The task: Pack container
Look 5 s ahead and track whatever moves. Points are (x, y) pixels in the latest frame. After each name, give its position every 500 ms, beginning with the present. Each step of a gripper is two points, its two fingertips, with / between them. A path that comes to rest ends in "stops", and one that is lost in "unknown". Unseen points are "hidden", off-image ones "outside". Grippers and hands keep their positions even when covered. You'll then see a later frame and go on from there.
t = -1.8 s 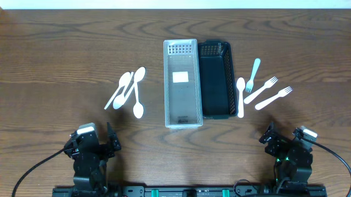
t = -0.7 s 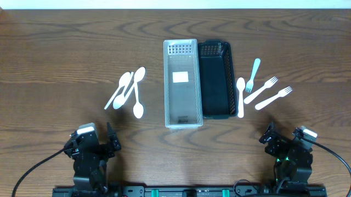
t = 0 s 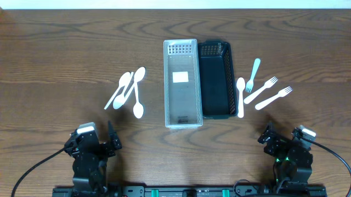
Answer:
white plastic fork: (274, 98) (274, 98) (274, 98) (274, 98) (274, 99) (275, 100) (262, 70) (220, 79) (213, 84) stops
robot's left gripper: (78, 131)/(108, 124) (95, 127)/(123, 124) (93, 92)/(123, 91) (64, 89)/(93, 80) (59, 91)/(89, 81) stops
robot's right gripper: (271, 123)/(295, 134) (259, 117)/(285, 121) (260, 76)/(287, 83) (267, 80)/(287, 92) (270, 93)/(286, 103) (278, 99)/(278, 99) (271, 68)/(271, 68) (214, 70)/(216, 70) (238, 60)/(253, 62) (265, 75)/(277, 82) (259, 86)/(270, 93)

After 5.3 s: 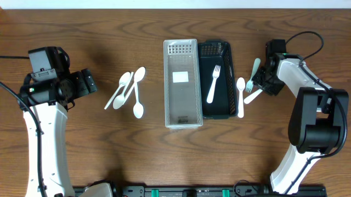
white plastic fork: (261, 90) (267, 85) (234, 84) (208, 83) (206, 83) stops
light teal plastic fork: (253, 76) (253, 76) (253, 76) (253, 76) (253, 76) (253, 76) (255, 77) (259, 70) (221, 56) (204, 78) (201, 79)
robot's right gripper: (260, 86)/(266, 90) (269, 79)/(270, 79) (222, 62)/(224, 63) (214, 63)/(229, 63) (257, 67)/(274, 71) (250, 72)/(265, 75) (253, 78)/(257, 79) (259, 73)/(260, 73) (213, 62)/(215, 62) (204, 70)/(219, 70) (258, 64)/(272, 68)

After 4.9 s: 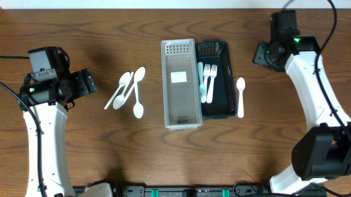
white plastic spoon: (241, 97) (242, 97) (243, 97) (244, 97) (245, 97) (250, 92) (229, 71) (213, 93) stops
robot's left gripper: (59, 91)/(89, 81) (59, 91)/(89, 81) (59, 91)/(89, 81) (59, 91)/(89, 81) (59, 91)/(89, 81) (59, 91)/(89, 81) (59, 91)/(89, 81) (61, 95)/(90, 84) (84, 98)/(113, 92) (120, 99)/(142, 98) (132, 102)/(146, 102)
robot's right gripper: (258, 57)/(273, 61) (242, 88)/(254, 91) (241, 100)/(249, 102) (242, 95)/(252, 97) (243, 95)/(251, 96) (249, 95)/(251, 95) (224, 65)/(225, 65) (204, 75)/(222, 73) (275, 56)/(302, 66) (285, 59)/(311, 71) (284, 61)/(310, 73)

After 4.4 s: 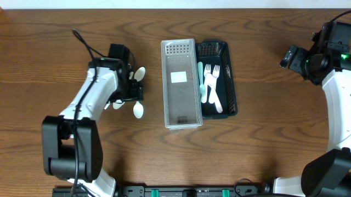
thin white plastic spoon: (138, 101) (138, 101) (139, 102) (146, 100) (164, 96) (181, 93) (184, 91) stops
thin white plastic spoon: (134, 85) (134, 85) (134, 85) (134, 85) (134, 85) (134, 85) (134, 85) (134, 85) (134, 85) (139, 88) (155, 86)
robot's left gripper: (116, 99)/(138, 98) (131, 101)/(147, 101) (136, 100)/(143, 100) (137, 106)/(138, 106) (155, 75)/(156, 75) (172, 85)/(186, 88) (125, 68)/(144, 72) (125, 79)/(138, 83) (129, 88)/(139, 91) (136, 93)/(137, 93) (151, 79)/(152, 79)

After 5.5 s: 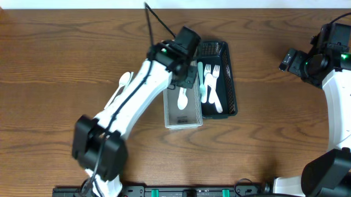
thin white plastic spoon: (184, 91) (178, 90) (173, 89) stops
thin white plastic spoon: (186, 78) (188, 87) (189, 94) stops
thin white plastic spoon: (123, 91) (123, 91) (123, 91) (123, 91) (124, 92) (131, 91) (161, 79) (179, 83) (181, 95) stops
robot's left gripper: (182, 79)/(185, 80) (137, 74)/(155, 79) (108, 83)/(120, 85) (118, 88)/(128, 91) (120, 90)/(130, 93) (126, 96)/(127, 97) (147, 88)/(147, 88) (181, 74)/(183, 74) (134, 59)/(156, 64) (104, 74)/(119, 79) (110, 83)/(123, 88)

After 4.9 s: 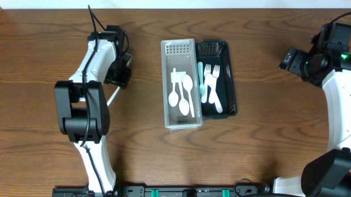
thin white plastic spoon: (118, 90) (118, 89) (117, 90) (150, 77) (178, 71) (179, 90) (178, 96) stops
robot's left gripper: (109, 82)/(122, 87) (112, 84)/(123, 89) (117, 90)/(118, 90) (131, 60)/(131, 60) (183, 69)/(184, 69) (167, 63)/(189, 66) (92, 55)/(130, 54) (52, 103)/(96, 100) (51, 108)/(95, 104) stops
robot's right gripper: (284, 62)/(310, 74) (284, 62)/(310, 74) (284, 62)/(310, 74) (284, 62)/(310, 75) (284, 62)/(310, 75) (284, 62)/(310, 74) (289, 50)/(325, 52) (295, 103)/(339, 97) (293, 106)/(337, 101) (289, 113)/(331, 109) (290, 112)/(332, 108)

